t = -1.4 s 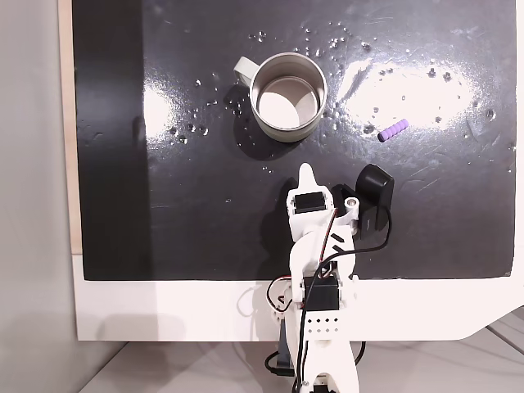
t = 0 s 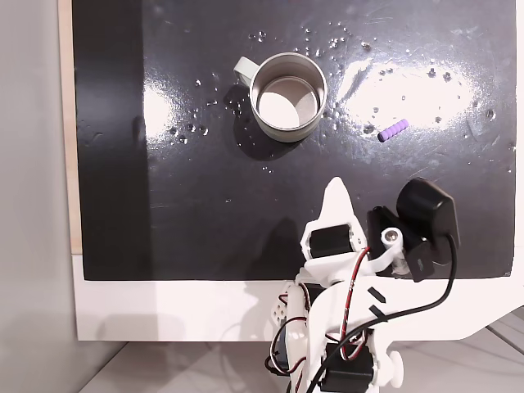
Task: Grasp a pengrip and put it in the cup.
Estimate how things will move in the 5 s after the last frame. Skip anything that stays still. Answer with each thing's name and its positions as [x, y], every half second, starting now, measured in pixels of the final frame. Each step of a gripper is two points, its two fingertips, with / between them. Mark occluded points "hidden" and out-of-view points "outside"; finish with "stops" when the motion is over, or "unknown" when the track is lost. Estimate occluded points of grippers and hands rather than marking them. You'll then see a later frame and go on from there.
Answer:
gripper: [346, 187]/[346, 187] [435, 204]/[435, 204] [474, 207]/[474, 207] [468, 193]/[468, 193] [445, 157]/[444, 136] [412, 147]/[411, 117] [393, 150]/[392, 125] [392, 151]/[392, 148] [409, 144]/[409, 143] [395, 111]/[395, 110] [318, 99]/[318, 98]

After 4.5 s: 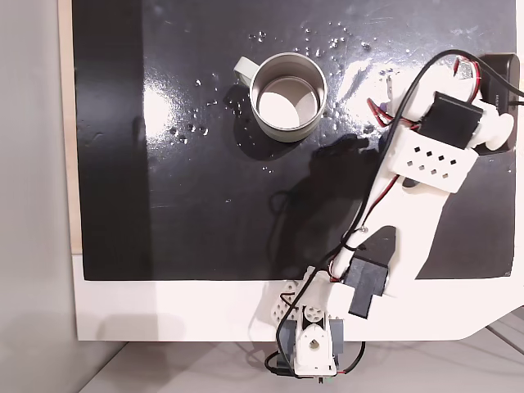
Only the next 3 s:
gripper: [395, 111]/[395, 110] [318, 99]/[318, 98] [265, 108]/[265, 107] [250, 85]/[250, 84] [275, 91]/[275, 90] [291, 98]/[290, 93] [290, 98]/[287, 60]

